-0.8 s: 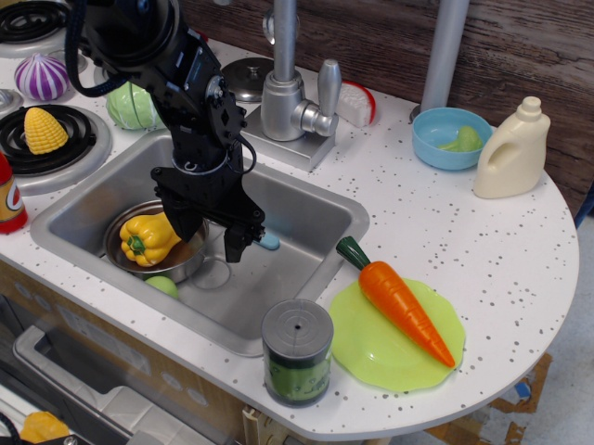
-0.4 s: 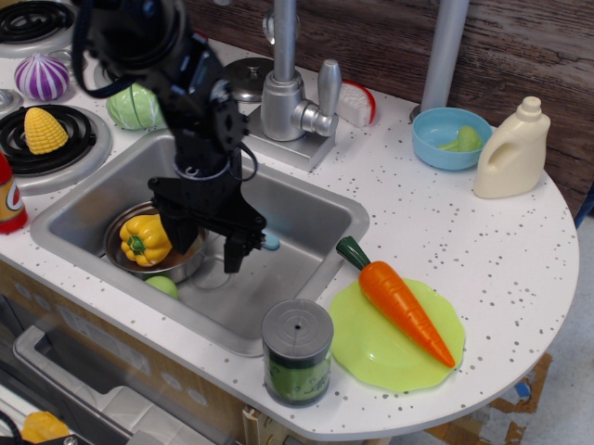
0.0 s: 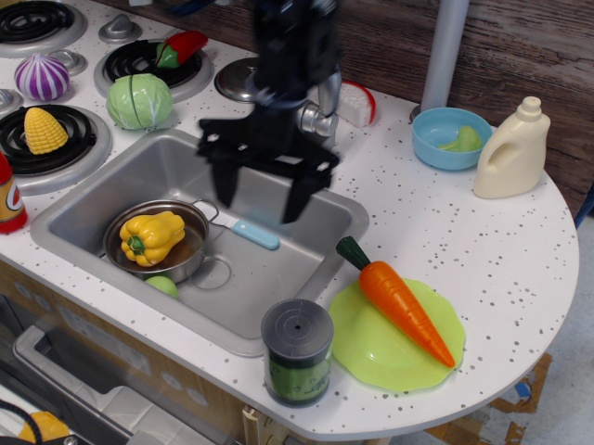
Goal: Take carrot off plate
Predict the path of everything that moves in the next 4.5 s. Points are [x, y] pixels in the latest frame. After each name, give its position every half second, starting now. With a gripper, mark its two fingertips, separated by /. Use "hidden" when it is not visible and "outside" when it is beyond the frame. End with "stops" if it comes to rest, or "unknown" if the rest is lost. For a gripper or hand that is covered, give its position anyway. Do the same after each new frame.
orange toy carrot: [396, 300] [396, 300] [396, 300] [396, 300] [399, 300] [402, 300] [420, 270] [442, 233] [458, 208] [451, 202]
black robot gripper: [226, 206]/[288, 222] [345, 211]/[407, 206] [376, 270]/[433, 252] [380, 314]/[434, 290] [384, 321]/[432, 299] [389, 323]/[430, 304] [408, 293]/[446, 275] [431, 254]/[467, 238] [445, 227]/[482, 213] [442, 224]/[486, 206]

